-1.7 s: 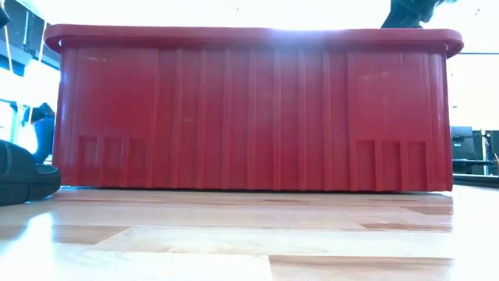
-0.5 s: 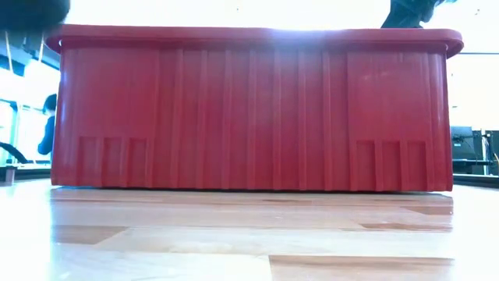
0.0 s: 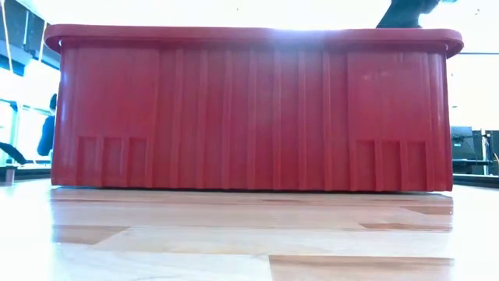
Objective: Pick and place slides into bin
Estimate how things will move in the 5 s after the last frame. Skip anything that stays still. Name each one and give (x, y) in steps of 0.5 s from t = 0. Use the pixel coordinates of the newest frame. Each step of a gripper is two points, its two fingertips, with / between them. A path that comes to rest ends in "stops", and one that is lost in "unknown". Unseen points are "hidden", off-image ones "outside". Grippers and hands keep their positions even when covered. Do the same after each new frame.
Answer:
black slide sandal: hidden hidden hidden (283, 20) (285, 22) (288, 21) (294, 19) (312, 20) (334, 22) hidden hidden
left gripper: outside outside outside (256, 30)/(266, 29) (260, 31)/(270, 30) (263, 31)/(272, 29) (266, 29)/(275, 28) (266, 21)/(274, 19) (266, 11)/(271, 9) (247, 19)/(251, 15) (239, 33)/(247, 27)
right gripper: (369, 41)/(382, 44) outside outside outside outside outside (313, 12)/(324, 8) (320, 20)/(331, 18) (329, 30)/(340, 31) (340, 47)/(351, 49) (343, 58)/(355, 60)

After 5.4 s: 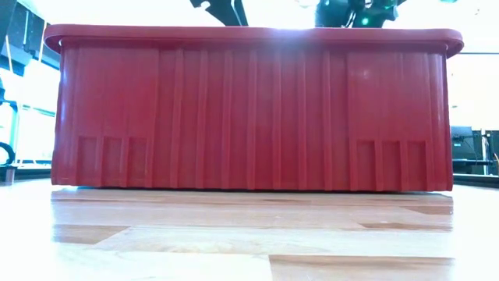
left gripper: (239, 38)/(249, 32) (240, 38)/(251, 33) (242, 38)/(253, 33) (243, 38)/(255, 34) (243, 47)/(261, 43) (226, 66)/(249, 62) (229, 99)/(248, 95) (235, 109)/(253, 105) (237, 111)/(254, 107) (244, 119)/(259, 115) (250, 119)/(265, 115)
right gripper: (347, 78)/(359, 80) (347, 97)/(359, 99) (347, 99)/(360, 101) (347, 100)/(361, 101) (347, 84)/(364, 86) (342, 47)/(359, 49) (349, 52)/(366, 54) stops

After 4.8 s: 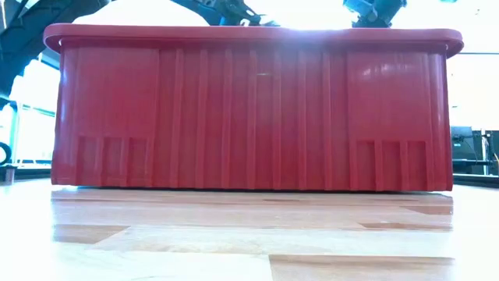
left gripper: (249, 119)/(265, 115) (251, 119)/(265, 115) (249, 109)/(262, 105) (238, 109)/(250, 105) (228, 103)/(240, 100) (221, 96)/(234, 92) (219, 85)/(233, 81) (218, 76)/(232, 73) (217, 78)/(231, 75) (203, 98)/(218, 94) (196, 105)/(212, 101)
right gripper: (349, 52)/(366, 54) (349, 52)/(366, 54) (349, 56)/(365, 59) (351, 83)/(366, 85) (351, 87)/(365, 89) (347, 81)/(361, 83) (338, 58)/(352, 62) (331, 41)/(344, 44) (330, 41)/(343, 44) (337, 78)/(352, 81) (339, 75)/(355, 78)

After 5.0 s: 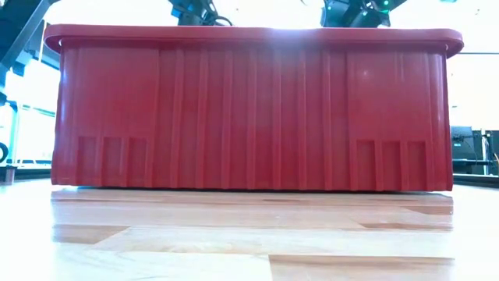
left gripper: (196, 105)/(212, 101) (187, 121)/(204, 117) (184, 111)/(205, 107) (182, 105)/(206, 101) outside outside outside outside outside outside outside
right gripper: (339, 75)/(355, 78) (339, 75)/(355, 78) (339, 75)/(355, 78) (345, 62)/(359, 67) (359, 31)/(370, 38) (370, 6)/(379, 16) outside outside outside outside outside

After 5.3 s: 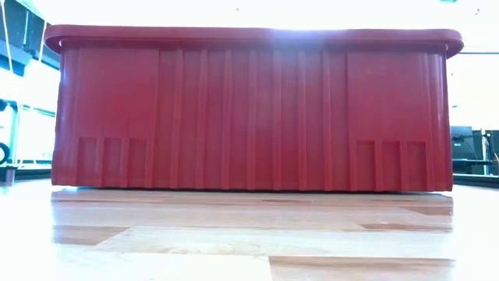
left gripper: outside outside (85, 16)/(86, 12) (120, 32)/(107, 37) (120, 49)/(110, 51) (122, 51)/(112, 53) (122, 56)/(112, 59) (121, 51)/(111, 53) (119, 43)/(109, 46) (119, 48)/(109, 52) (119, 48)/(109, 52)
right gripper: outside outside (424, 7)/(435, 33) (398, 25)/(415, 39) (398, 44)/(413, 51) (397, 47)/(411, 53) (392, 50)/(405, 55) (398, 69)/(408, 73) (401, 75)/(410, 79) stops

